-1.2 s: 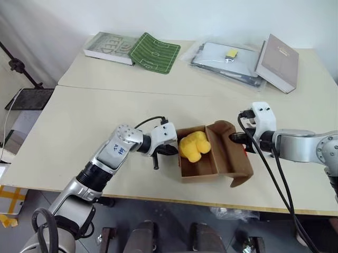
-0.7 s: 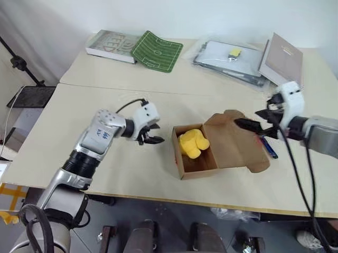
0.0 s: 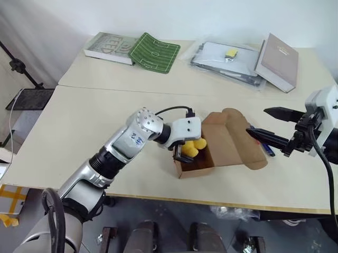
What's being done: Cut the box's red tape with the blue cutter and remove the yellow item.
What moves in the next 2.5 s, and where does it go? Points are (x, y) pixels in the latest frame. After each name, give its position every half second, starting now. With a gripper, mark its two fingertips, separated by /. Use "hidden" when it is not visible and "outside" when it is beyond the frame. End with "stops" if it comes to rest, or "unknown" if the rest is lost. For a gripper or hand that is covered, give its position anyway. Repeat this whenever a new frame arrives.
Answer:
yellow plush toy: (191, 145) (190, 142) (162, 128) (126, 116) (116, 113) (123, 116)
brown cardboard box: (215, 144) (214, 147) (209, 146) (205, 145) stops
left gripper: (194, 160)/(193, 139) (194, 144)/(194, 136) (168, 125)/(164, 119) (134, 110)/(128, 106) (131, 119)/(119, 109) (146, 157)/(134, 137)
right gripper: (246, 130)/(264, 110) (246, 142)/(262, 119) (241, 133)/(255, 108) (235, 122)/(245, 95) (236, 125)/(243, 99) (251, 146)/(258, 125)

